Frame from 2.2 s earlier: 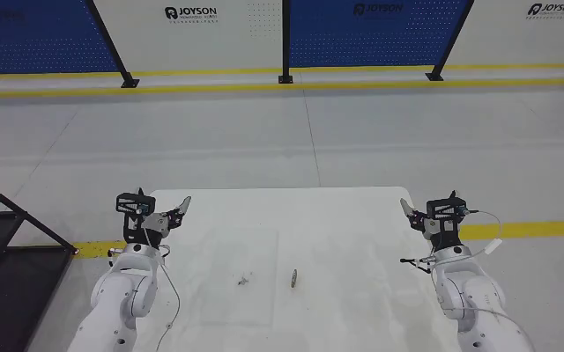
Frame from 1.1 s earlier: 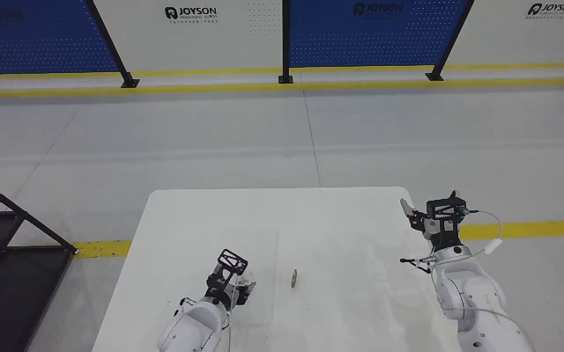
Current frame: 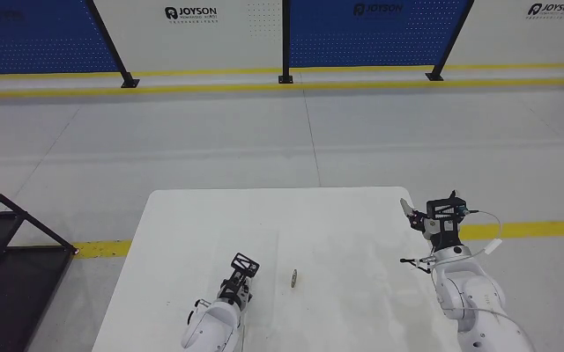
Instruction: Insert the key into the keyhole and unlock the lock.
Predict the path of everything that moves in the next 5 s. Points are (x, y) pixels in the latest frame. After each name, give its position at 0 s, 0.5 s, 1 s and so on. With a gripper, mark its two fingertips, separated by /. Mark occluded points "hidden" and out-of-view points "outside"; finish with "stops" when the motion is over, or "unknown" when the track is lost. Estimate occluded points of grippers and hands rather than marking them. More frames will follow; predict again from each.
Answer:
small silver key: hidden hidden hidden (239, 259) (226, 256) (226, 256) (226, 256) (226, 256) (231, 256) (237, 257) (252, 258)
brass padlock: (293, 278) (293, 278) (293, 278) (293, 278) (293, 278) (293, 278) (293, 278) (293, 278) (296, 271) (298, 264) (295, 266)
robot's left gripper: (239, 276)/(248, 281) (242, 278)/(242, 279) (248, 264)/(248, 264) (237, 258)/(238, 258) (226, 256)/(227, 256) (226, 256)/(227, 256) (226, 256)/(227, 256) (226, 256)/(227, 256) (226, 256)/(227, 256) (234, 256)/(234, 256) (253, 257)/(253, 257)
robot's right gripper: (396, 202)/(452, 194) (396, 202)/(452, 194) (396, 202)/(452, 194) (337, 243)/(387, 219) (276, 297)/(316, 261) (269, 305)/(306, 267) (270, 289)/(309, 271) (282, 282)/(300, 276) (290, 276)/(291, 276) (291, 262)/(292, 262) (289, 269)/(289, 267)

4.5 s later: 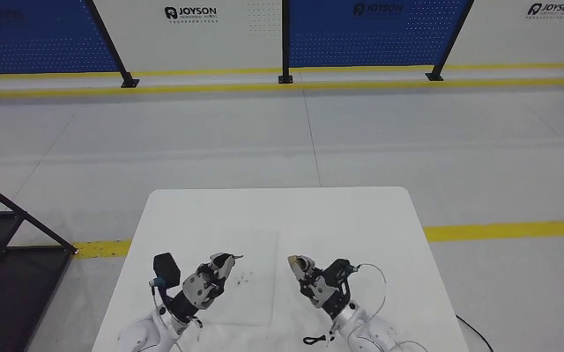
small silver key: (237, 257) (253, 258) (261, 258) (266, 256) (273, 256) (278, 254) stops
brass padlock: (298, 263) (295, 266) (296, 261) (300, 252) (297, 253) stops
robot's left gripper: (234, 256)/(235, 257) (254, 257)/(254, 257) (254, 252)/(254, 253) (261, 256)/(261, 257) (266, 254)/(267, 254) (271, 253)/(271, 253) (272, 251)/(272, 251) (271, 247)/(272, 251) (267, 243)/(269, 257) (272, 250)/(273, 254) (276, 253)/(276, 254)
robot's right gripper: (291, 263)/(292, 262) (288, 269)/(288, 268) (289, 265)/(289, 264) (293, 250)/(293, 249) (291, 250)/(291, 249) (291, 250)/(291, 249) (287, 249)/(287, 248) (286, 249)/(286, 249) (291, 247)/(291, 247) (290, 248)/(290, 247) (286, 252)/(286, 251)

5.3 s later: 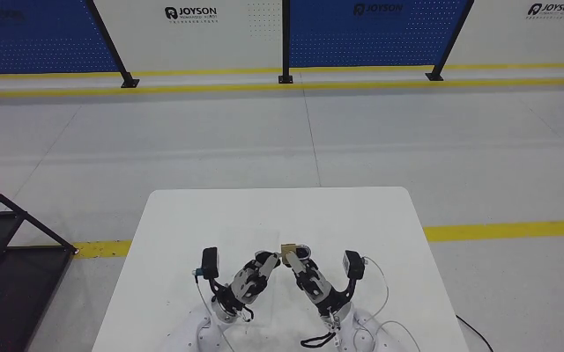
robot's left gripper: (277, 256)/(277, 256) (277, 259)/(277, 260) (280, 260)/(281, 261) (274, 251)/(284, 269) (273, 251)/(276, 273) (278, 253)/(278, 260) (278, 258)/(278, 259) (276, 258)/(276, 259) (275, 260)/(275, 260) (274, 254)/(275, 266) (277, 258)/(278, 266)

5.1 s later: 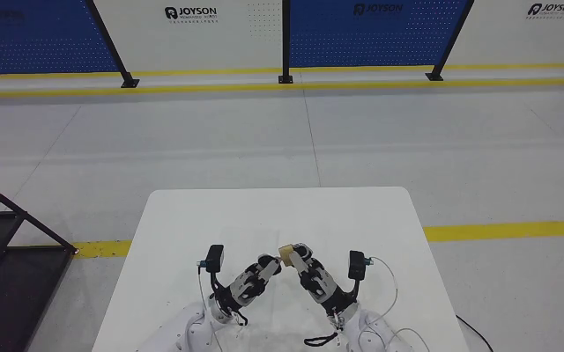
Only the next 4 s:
small silver key: (282, 258) (282, 259) (283, 259) (283, 260) (282, 259) (277, 259) (266, 266) (258, 278) (260, 279)
brass padlock: (291, 253) (291, 255) (291, 255) (291, 254) (292, 254) (286, 253) (272, 258) (264, 270) (265, 271)
robot's left gripper: (278, 260)/(278, 264) (278, 261)/(278, 261) (280, 260)/(280, 260) (279, 261)/(280, 261) (280, 262)/(280, 263) (263, 248)/(283, 277) (190, 248)/(223, 284) stops
robot's right gripper: (289, 252)/(290, 251) (289, 253)/(289, 252) (288, 254)/(288, 253) (286, 254)/(287, 253) (285, 254)/(286, 254) (293, 247)/(293, 247) (255, 268)/(256, 268) (244, 283)/(263, 272) (246, 282)/(286, 256)

